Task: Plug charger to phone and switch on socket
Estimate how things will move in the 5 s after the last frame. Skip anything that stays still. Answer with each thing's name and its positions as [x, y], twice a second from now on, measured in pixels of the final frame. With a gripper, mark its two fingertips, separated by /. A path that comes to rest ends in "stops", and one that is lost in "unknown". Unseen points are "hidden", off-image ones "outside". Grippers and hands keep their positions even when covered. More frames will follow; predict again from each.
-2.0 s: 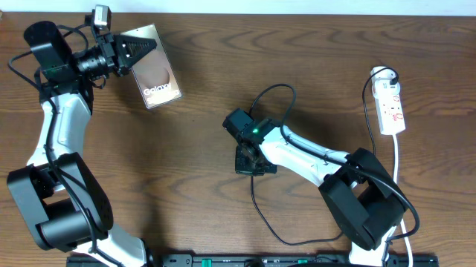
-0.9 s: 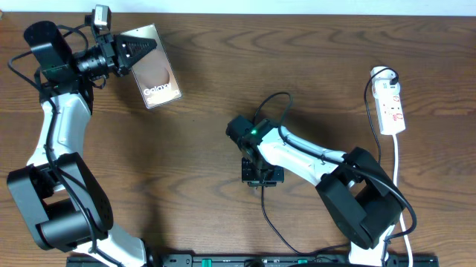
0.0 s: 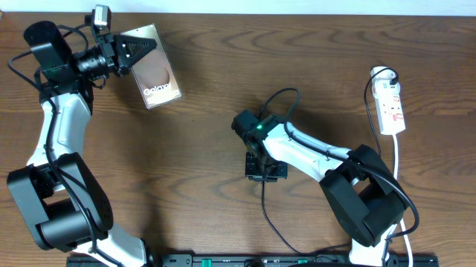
black charger cable: [342, 245] [341, 244] [331, 228] [317, 206] [308, 196] [304, 192] [301, 192] [298, 190] stops
robot's right gripper: [262, 180]/[265, 180] [263, 181]/[263, 181] [210, 165]/[210, 165] [190, 159]/[190, 159] [184, 132]/[184, 132] [186, 123]/[186, 123] [186, 127]/[186, 127] [175, 129]/[175, 129] [175, 129]/[175, 129] [177, 126]/[177, 126] [181, 118]/[181, 118]

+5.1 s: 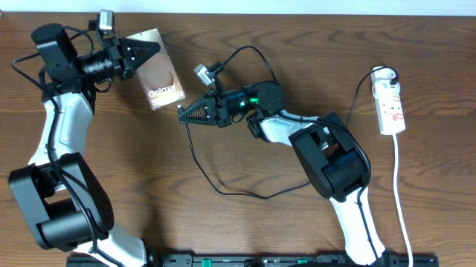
robot's left gripper: [160, 48]/[160, 47] [166, 48]/[166, 48] [166, 48]/[166, 48] [170, 48]/[170, 47] [170, 48]/[170, 47] [171, 49]/[171, 49] [170, 48]/[170, 48] [169, 46]/[169, 45] [170, 47]/[170, 47] stops
robot's right gripper: [181, 118]/[181, 118] [180, 119]/[180, 119] [180, 118]/[180, 118] [179, 118]/[179, 118] [179, 118]/[179, 118] [176, 120]/[176, 120] [177, 117]/[177, 117] [177, 114]/[177, 114] [177, 114]/[177, 114] [180, 111]/[180, 111] [182, 101]/[181, 99]

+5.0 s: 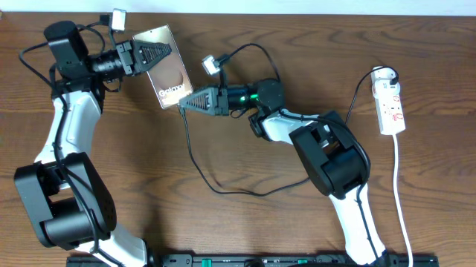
Galaxy smartphone: [164, 67] [139, 67] [120, 82] [113, 92] [123, 98] [148, 121] [161, 131] [165, 136] [168, 140] [171, 142] [174, 143]
black charger cable: [295, 185] [285, 178] [276, 177] [273, 177] [281, 183] [296, 204] [303, 214] [305, 217] [307, 218] [309, 220] [311, 221]
robot's left gripper: [171, 50]/[171, 50] [163, 50]/[163, 50] [107, 70]/[107, 69] [111, 75]/[110, 75] [113, 76]/[113, 75] [147, 115]/[148, 114] [160, 124]/[160, 124] [161, 131]/[162, 130] [161, 133]/[162, 131] [160, 138]/[164, 133] [160, 142]/[166, 135]
robot's right gripper: [182, 101]/[181, 99] [190, 92]/[187, 89] [216, 77]/[218, 87] [223, 74]/[228, 87] [248, 70]/[274, 79] [269, 79]/[302, 85] stops

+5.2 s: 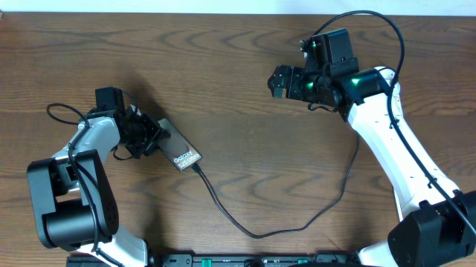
robot's left gripper: [160, 144]/[167, 135] [160, 147]/[169, 135] [133, 119]/[158, 103] [148, 93]/[181, 85] [156, 90]/[190, 84] [156, 93]/[190, 88] [156, 95]/[190, 90] stops
robot's right gripper: [270, 82]/[303, 89] [270, 83]/[303, 89] [272, 84]/[305, 89] [379, 44]/[420, 58] [428, 76]/[452, 95] [399, 89]/[418, 99] [383, 86]/[403, 92] [380, 86]/[401, 91] [376, 88]/[398, 93] [376, 86]/[398, 95] [374, 87]/[396, 97]

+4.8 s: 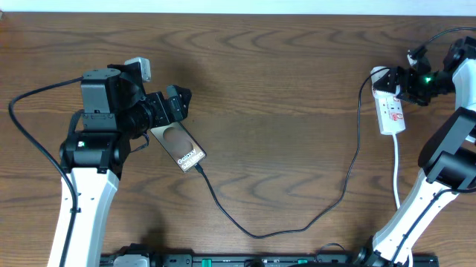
robot's left gripper: [156, 98]/[190, 92] [156, 98]/[190, 92] [156, 98]/[190, 92] [156, 98]/[190, 92] [156, 98]/[190, 92] [157, 100]/[190, 94] [131, 109]/[170, 107] [136, 148]/[173, 152] [134, 152]/[171, 155] stops
robot's right gripper: [375, 86]/[397, 96] [374, 87]/[395, 98] [370, 91]/[388, 104] [393, 101]/[423, 121] [430, 82]/[468, 106] stops

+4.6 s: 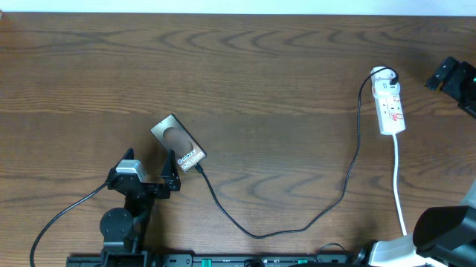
robot's right gripper: [430, 82]/[467, 106] [430, 82]/[467, 106] [402, 71]/[438, 89] [358, 112]/[397, 116] [342, 151]/[381, 151] [347, 151]/[387, 152] stops

